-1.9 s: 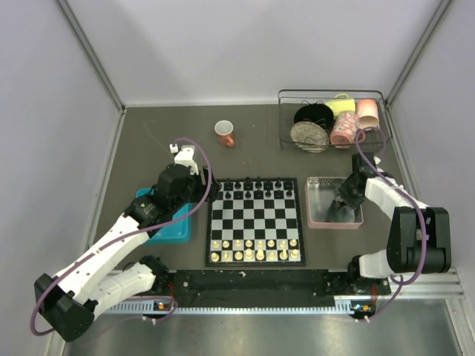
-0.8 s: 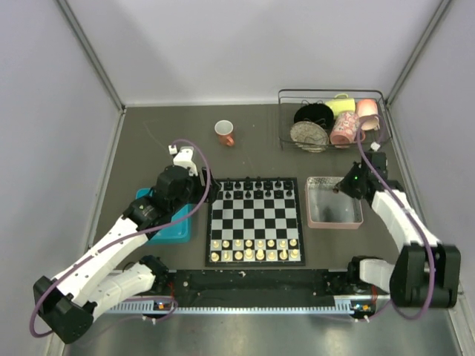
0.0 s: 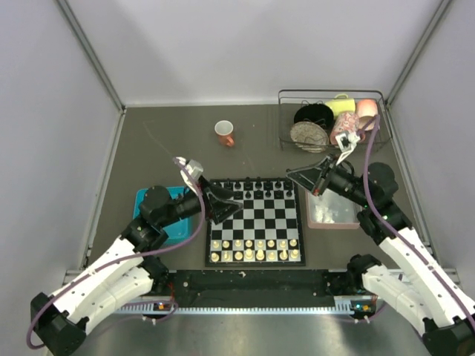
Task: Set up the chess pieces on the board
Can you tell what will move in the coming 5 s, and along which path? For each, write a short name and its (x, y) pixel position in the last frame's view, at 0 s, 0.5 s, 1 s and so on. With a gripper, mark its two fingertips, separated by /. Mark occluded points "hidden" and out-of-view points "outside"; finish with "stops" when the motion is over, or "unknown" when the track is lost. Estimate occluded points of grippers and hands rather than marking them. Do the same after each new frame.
black chess pawn: (288, 175) (265, 182) (257, 192) (253, 196) (252, 196) (252, 196) (256, 198) (259, 204) (261, 209) (262, 213) (262, 214)
robot's left gripper: (235, 193)/(243, 204) (246, 186)/(254, 203) (254, 189)/(261, 202) (256, 192)/(260, 200) (256, 192)/(259, 199) (257, 193)/(259, 199) (260, 195)/(262, 201) (262, 201)/(263, 207) (263, 207)/(264, 214) (265, 211)/(266, 217) (266, 212)/(266, 219)
robot's right gripper: (287, 172)/(287, 172) (266, 177)/(267, 177) (256, 189)/(256, 189) (253, 192)/(253, 192) (251, 191)/(252, 191) (249, 194)/(252, 191) (258, 194)/(263, 189) (272, 183)/(281, 176) (263, 202)/(271, 195) (261, 205)/(268, 200) (261, 206)/(265, 202)

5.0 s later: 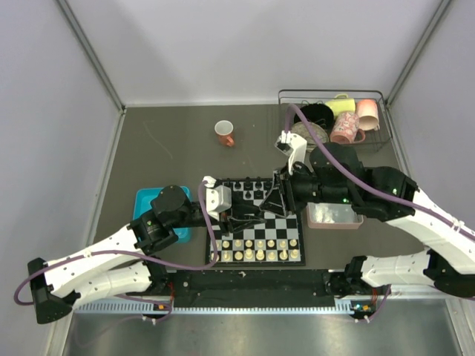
robot's left gripper: (266, 212)/(266, 218) (266, 213)/(266, 219) (266, 214)/(266, 220) (267, 216)/(268, 223) (268, 217)/(268, 223) (268, 217)/(268, 223) (268, 217)/(268, 224) (267, 214)/(268, 226) (268, 216)/(268, 223) (269, 222)/(269, 229) (268, 222)/(268, 228)
robot's right gripper: (261, 206)/(266, 201) (260, 208)/(264, 205) (260, 208)/(262, 206) (260, 207)/(263, 204) (261, 209)/(265, 206) (263, 210)/(266, 207) (264, 209)/(265, 208) (264, 208)/(264, 207) (262, 210)/(265, 207) (262, 211)/(266, 208) (262, 215)/(266, 211)

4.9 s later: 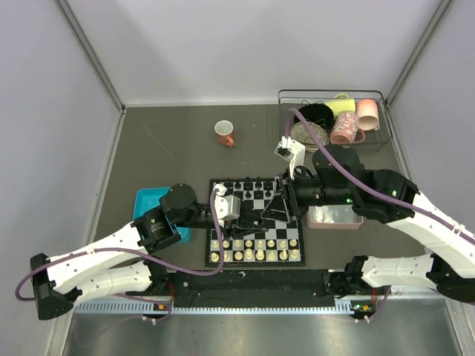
black chess pawn: (262, 222) (262, 223) (262, 223) (261, 223) (268, 211) hidden hidden hidden hidden hidden hidden
robot's left gripper: (269, 222)/(268, 228) (268, 222)/(268, 228) (268, 222)/(268, 229) (269, 223)/(268, 230) (253, 195)/(262, 225) (174, 173)/(199, 171) (164, 190)/(187, 183) (159, 195)/(182, 188) stops
robot's right gripper: (262, 214)/(266, 210) (263, 215)/(266, 212) (262, 216)/(265, 213) (264, 215)/(264, 215) (269, 204)/(269, 203) (254, 181)/(254, 180) (221, 185)/(221, 185) (213, 188)/(213, 187) (216, 186)/(217, 186) (217, 189)/(218, 188) (218, 192)/(219, 191)

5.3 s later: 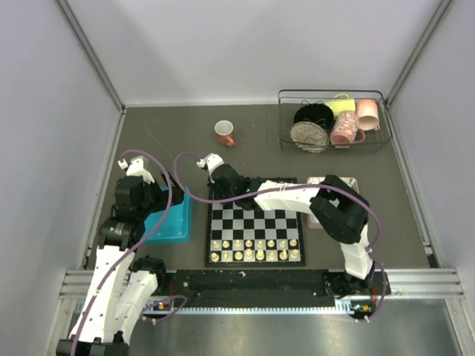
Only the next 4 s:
robot's left gripper: (160, 195)/(183, 188) (161, 195)/(183, 189) (161, 196)/(184, 189) (161, 196)/(183, 189) (161, 195)/(183, 188) (161, 193)/(184, 188) (152, 191)/(176, 184) (143, 181)/(168, 174) (141, 181)/(167, 174)
robot's right gripper: (217, 191)/(217, 191) (216, 191)/(217, 190) (216, 193)/(219, 191) (213, 188)/(220, 183) (252, 163)/(267, 155) (306, 181)/(334, 174) (327, 175)/(359, 175) (326, 168)/(358, 171) (320, 169)/(349, 170)

